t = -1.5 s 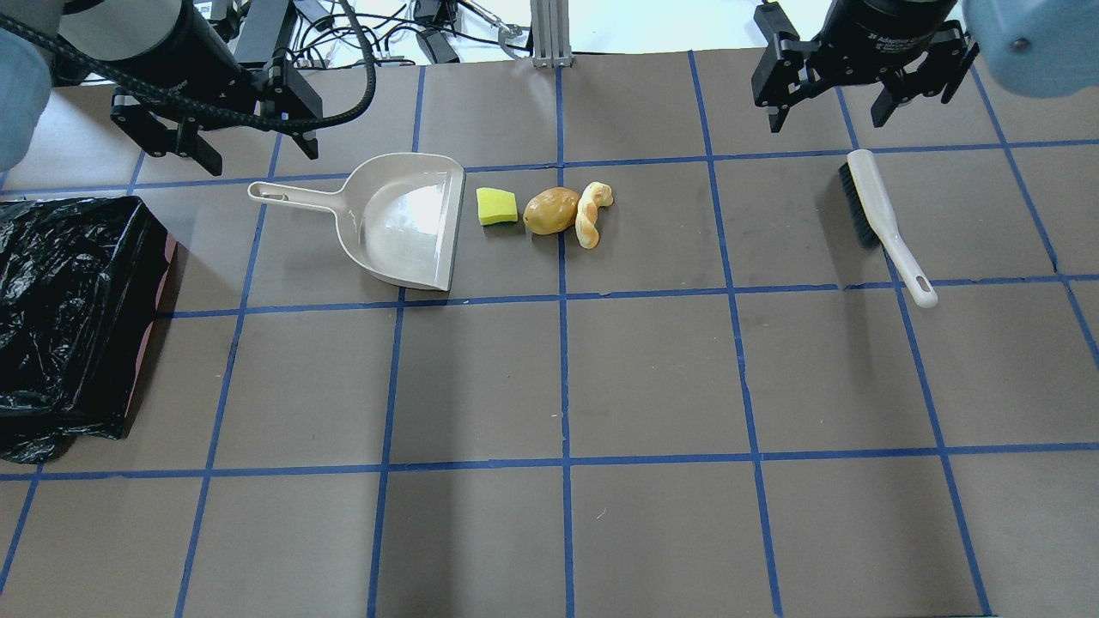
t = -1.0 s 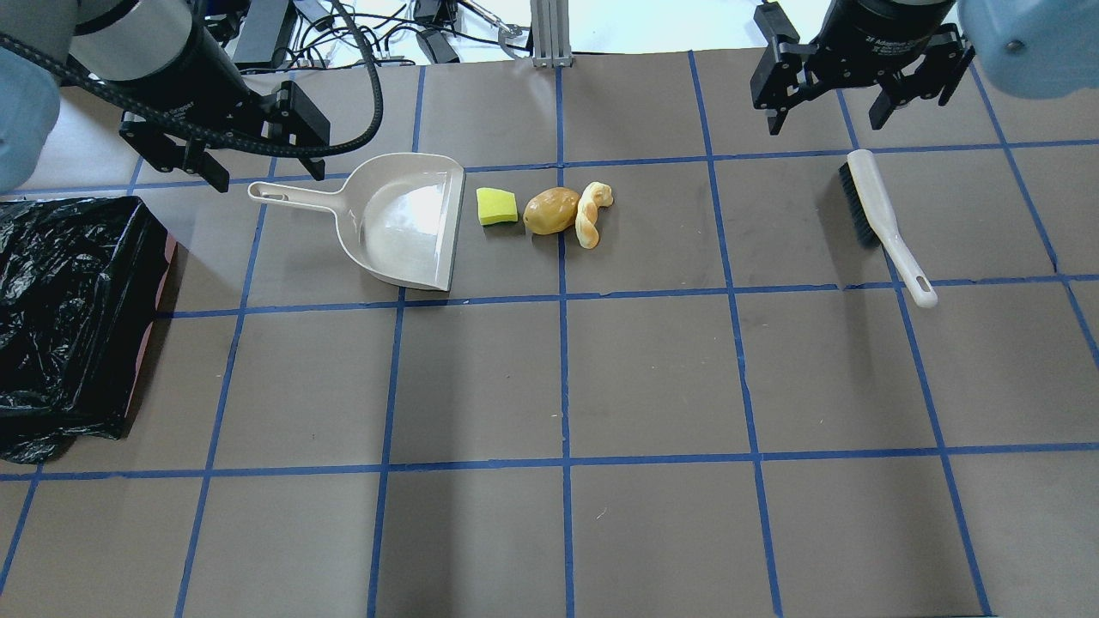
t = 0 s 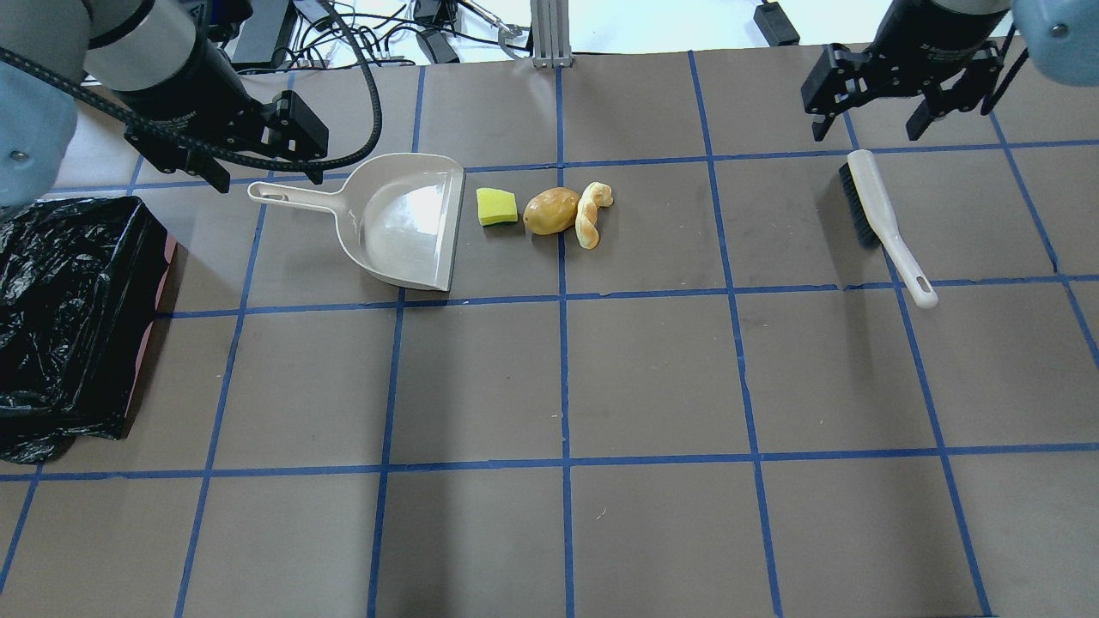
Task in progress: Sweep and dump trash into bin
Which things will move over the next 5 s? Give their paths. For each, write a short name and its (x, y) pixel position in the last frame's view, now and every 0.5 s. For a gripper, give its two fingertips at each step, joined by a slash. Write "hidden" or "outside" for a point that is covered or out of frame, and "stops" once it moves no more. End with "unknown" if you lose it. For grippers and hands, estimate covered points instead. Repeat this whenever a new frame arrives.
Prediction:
white hand brush with black bristles: (883, 220) (883, 220) (883, 220) (883, 220) (883, 220) (885, 220) (873, 194) (810, 168) (768, 148) (730, 155) (702, 170)
robot's left gripper: (235, 189)/(320, 180) (275, 230)/(349, 227) (277, 241)/(345, 246) (286, 221)/(337, 251) (263, 192)/(295, 233) (299, 179)/(306, 227) (315, 188)/(311, 234) (314, 188)/(309, 231) (312, 200)/(310, 217) stops
robot's right gripper: (817, 134)/(904, 133) (891, 147)/(967, 146) (884, 207)/(950, 209) (877, 245)/(939, 248) (876, 268)/(931, 271) (891, 280)/(910, 282) (887, 254)/(907, 255) (822, 232)/(841, 231) (771, 207)/(789, 207) (747, 214)/(766, 213) (709, 228)/(728, 228)

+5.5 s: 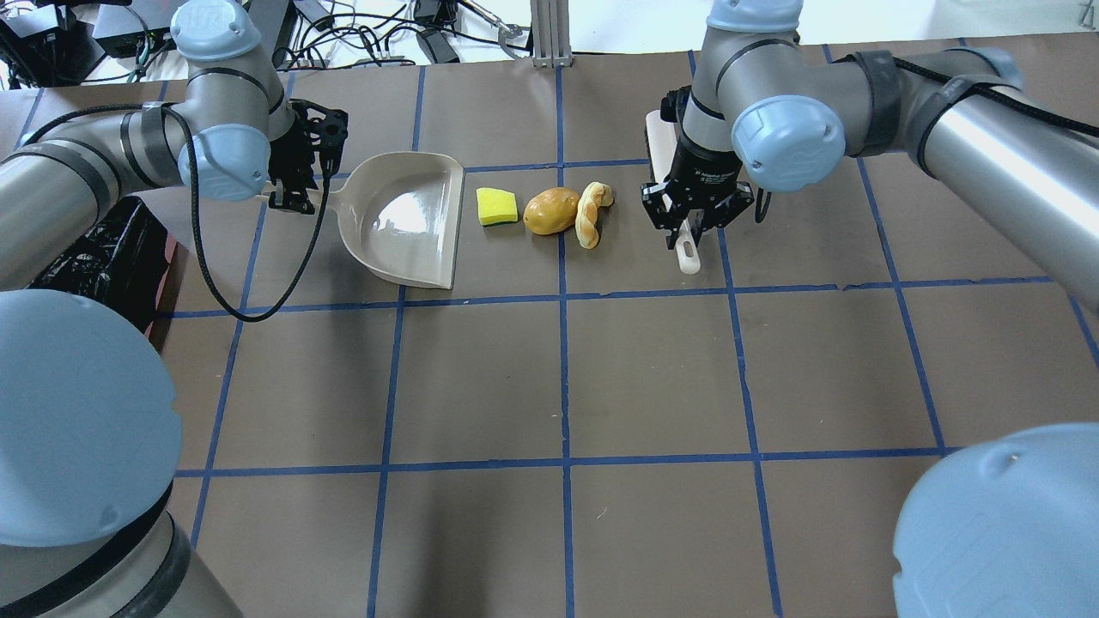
white hand brush with black bristles: (670, 185) (645, 196) (623, 210) (600, 214) (574, 219) (542, 227) (517, 237) (487, 240) (457, 239) (442, 234) (463, 221)
yellow sponge piece: (496, 206) (496, 206) (496, 206) (494, 206) (485, 206) (467, 206) (455, 199) (443, 195) (434, 192) hidden hidden
brown potato: (551, 211) (551, 211) (551, 211) (540, 214) (520, 221) (497, 227) (477, 228) (447, 228) (418, 227) (406, 224) (409, 225)
small croissant: (592, 213) (592, 213) (592, 213) (580, 214) (557, 217) (529, 221) hidden hidden hidden hidden hidden
robot's right gripper: (673, 246)/(691, 245) (644, 258)/(663, 258) (625, 270)/(643, 270) (601, 276)/(619, 276) (570, 278)/(587, 279) (533, 286)/(551, 289) (508, 297)/(525, 301) (469, 301)/(486, 306) (433, 295)/(450, 302) (412, 291)/(429, 299) (445, 283)/(463, 289)

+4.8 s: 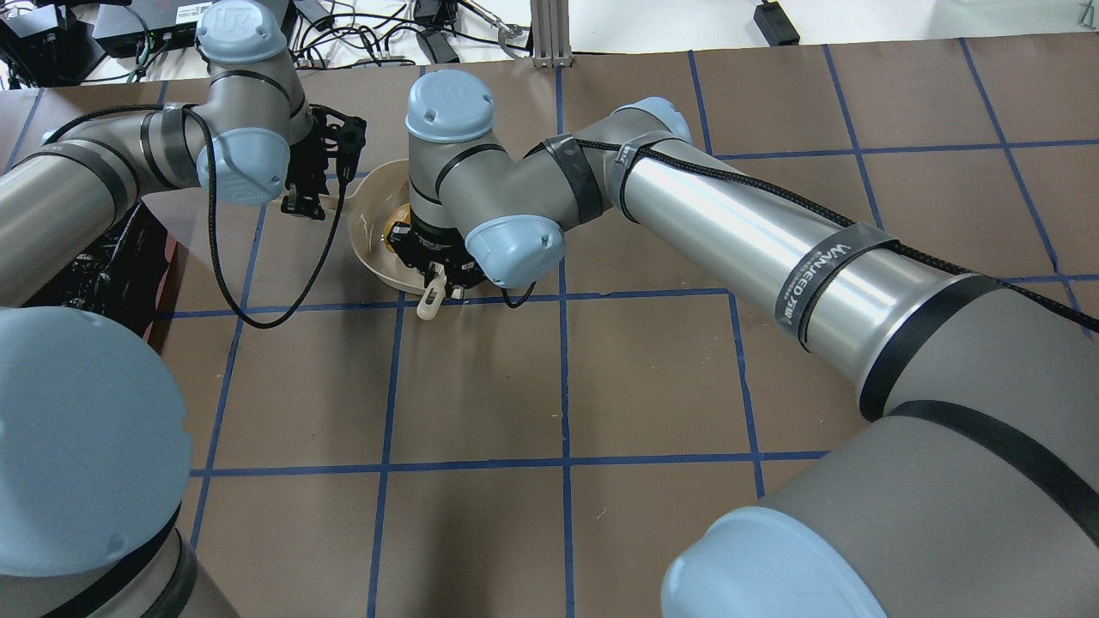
beige dustpan: (397, 220) (398, 220) (403, 206) (348, 183) (226, 207) (101, 232) (17, 261) (1, 263) stops
white hand brush with black bristles: (452, 228) (483, 208) (604, 156) (770, 126) (821, 151) (870, 177) (891, 194) (887, 202) (885, 209) stops
yellow sponge piece: hidden (434, 189) (434, 173) (378, 148) (250, 170) (121, 193) (27, 214) hidden hidden (56, 251) (83, 279)
brown potato: (407, 225) (412, 225) (406, 213) (339, 193) (208, 215) (75, 239) hidden hidden hidden (44, 289) (74, 302)
small croissant: hidden (443, 235) (442, 216) (386, 191) (255, 216) (121, 242) (26, 263) hidden hidden hidden hidden
robot's left gripper: (324, 203)/(320, 220) (328, 202)/(325, 220) (329, 196)/(326, 214) (272, 181)/(269, 200) (155, 196)/(149, 216) outside outside outside outside outside outside
robot's right gripper: (430, 286)/(447, 293) (480, 273)/(499, 277) (598, 228)/(618, 229) (771, 192)/(792, 191) (889, 211)/(909, 211) (915, 243)/(934, 243) (901, 252)/(919, 253) (898, 260)/(916, 261) (896, 266)/(914, 267) (888, 265)/(922, 267) (883, 243)/(948, 246)

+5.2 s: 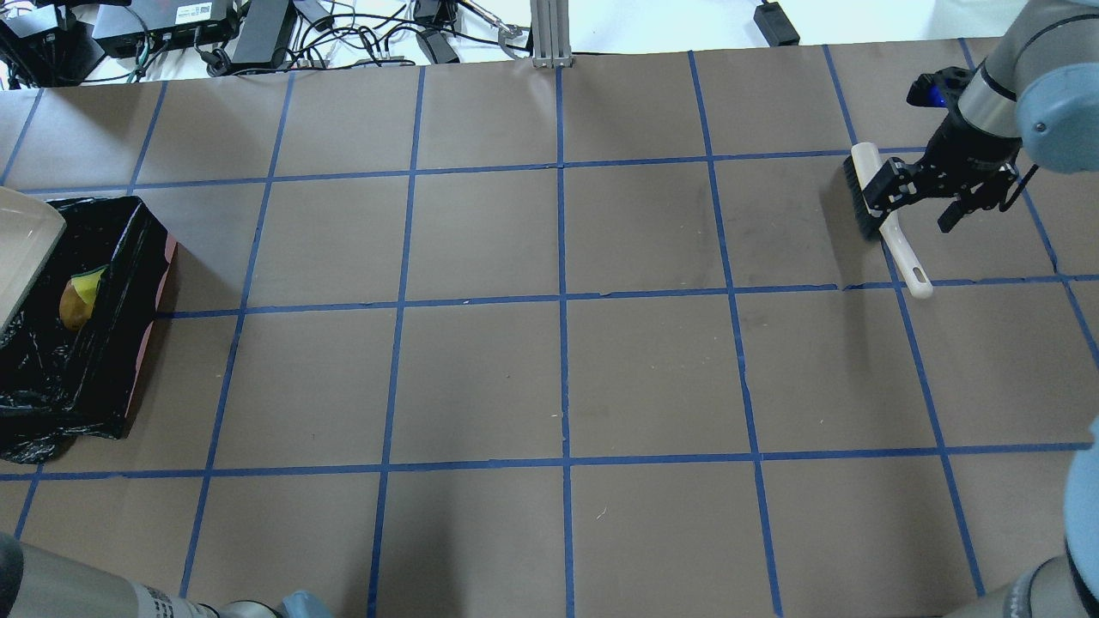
beige dustpan: (3, 258) (121, 226) (239, 194) (328, 186) (369, 194) (387, 202) (383, 205) (379, 208) (379, 211) stops
robot's left gripper: outside outside (152, 149)/(145, 170) (254, 170)/(249, 188) (302, 185)/(299, 202) (313, 188)/(310, 205) (307, 190)/(302, 206) (305, 192)/(301, 208) (307, 197)/(302, 213) (308, 201)/(303, 220) (303, 182)/(300, 212)
robot's right gripper: (871, 227)/(938, 228) (794, 198)/(871, 200) (789, 208)/(879, 209) (786, 208)/(876, 208) (783, 208)/(873, 208) (782, 208)/(872, 208) (785, 208)/(874, 208) stops

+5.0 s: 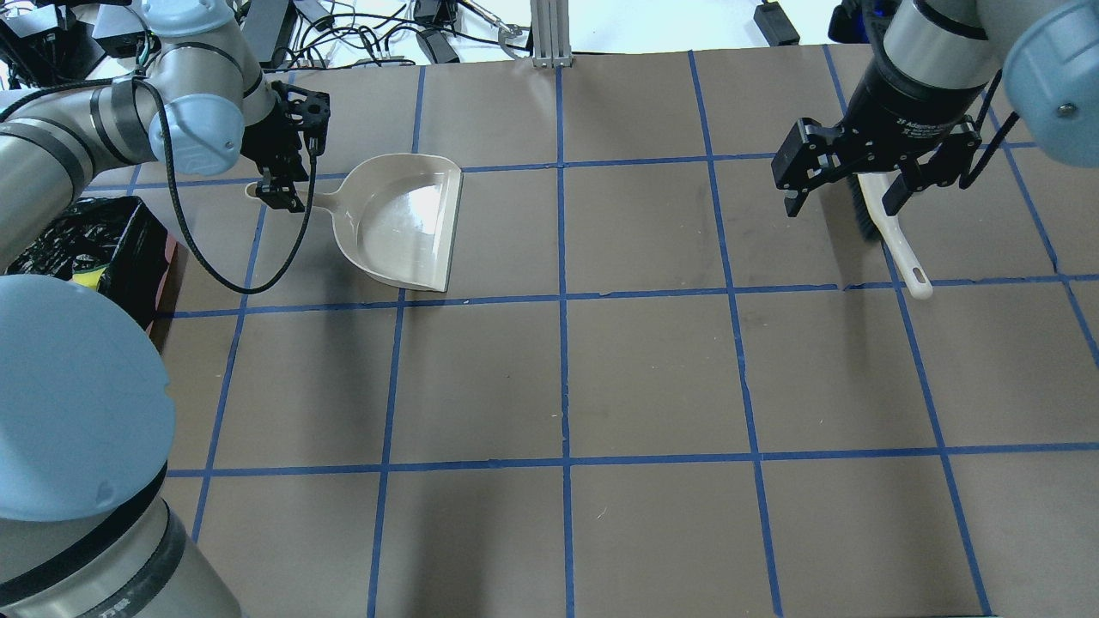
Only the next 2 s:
robot's left gripper: (303, 185)/(300, 214) (282, 151)/(290, 178) (232, 91)/(277, 125) (217, 131)/(291, 144) (224, 187)/(306, 173)

